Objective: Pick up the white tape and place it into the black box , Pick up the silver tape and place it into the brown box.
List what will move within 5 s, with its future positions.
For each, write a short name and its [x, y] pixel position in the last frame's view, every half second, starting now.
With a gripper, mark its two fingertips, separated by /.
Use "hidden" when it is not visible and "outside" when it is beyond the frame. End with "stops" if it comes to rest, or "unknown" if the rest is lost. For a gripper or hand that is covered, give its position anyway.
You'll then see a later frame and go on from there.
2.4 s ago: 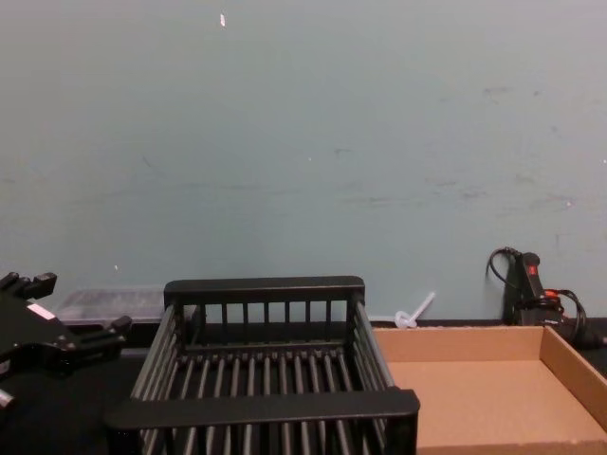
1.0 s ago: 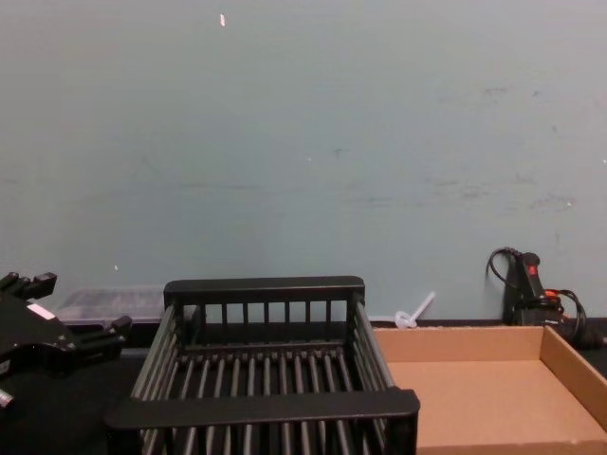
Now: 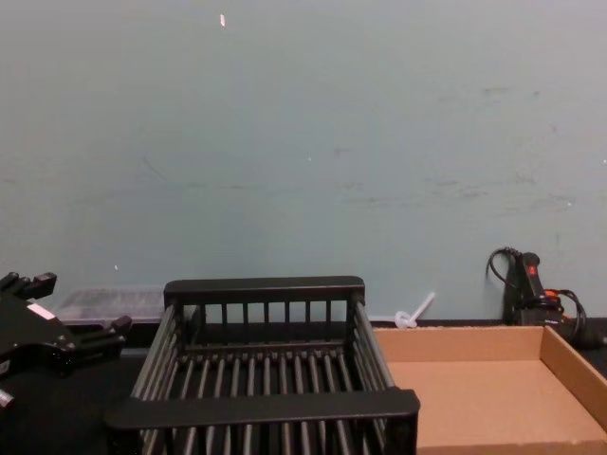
white tape roll: hidden hidden [588, 452] [521, 381] [443, 329] [372, 314] [335, 316] [324, 344] [319, 377] [314, 411] [313, 418]
right gripper: outside outside outside outside [466, 304]/[474, 295] [395, 290]/[405, 280] [359, 292]/[369, 281] [345, 296]/[368, 277] [336, 300]/[376, 272] [327, 305]/[383, 267] [330, 305]/[389, 266]

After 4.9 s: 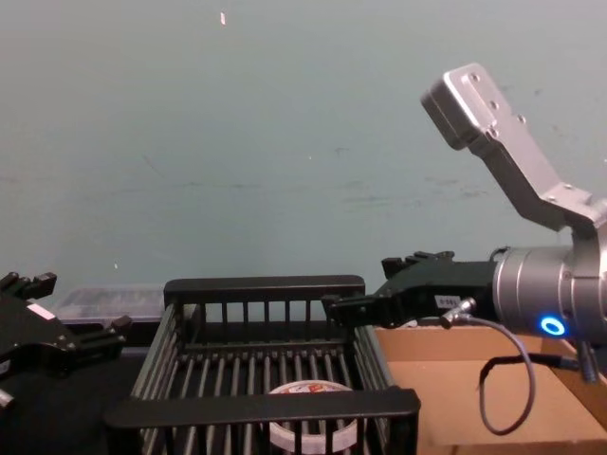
right gripper: [325, 306]/[385, 266] [373, 305]/[431, 264] [441, 339]/[497, 292] [464, 441]/[516, 384] [498, 453]/[548, 445] outside outside outside outside outside outside

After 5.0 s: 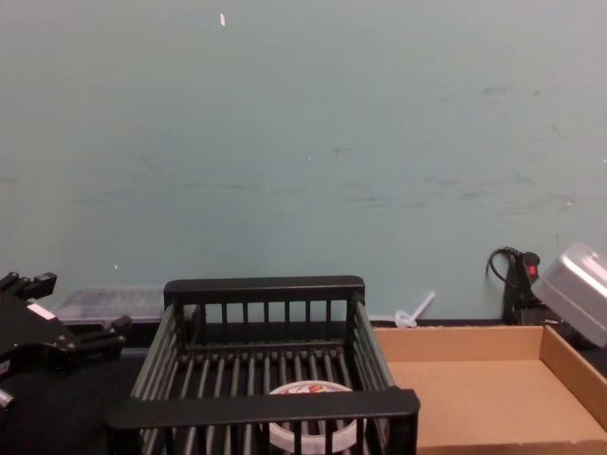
silver tape roll: hidden hidden hidden hidden [500, 421] [512, 370] [513, 385] [514, 401] [515, 417] stops
right gripper: outside outside outside outside [498, 401]/[515, 388] [514, 350]/[529, 338] [509, 353]/[534, 337] [503, 355]/[539, 335] [498, 358]/[544, 334] [497, 348]/[548, 320] [505, 336]/[561, 302]

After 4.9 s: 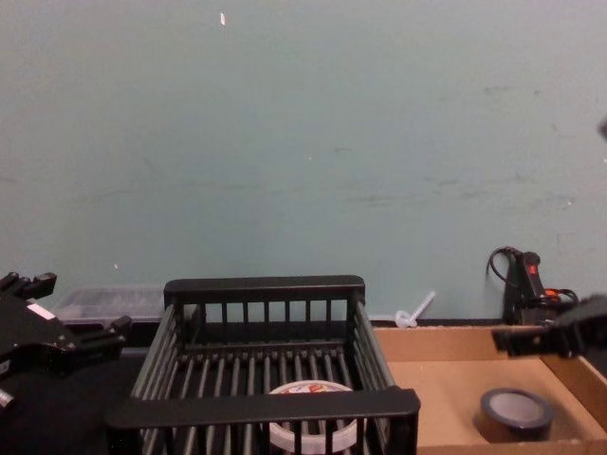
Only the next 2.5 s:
right gripper: [496, 339]/[551, 309] [540, 322]/[603, 276] [563, 355]/[605, 313] stops

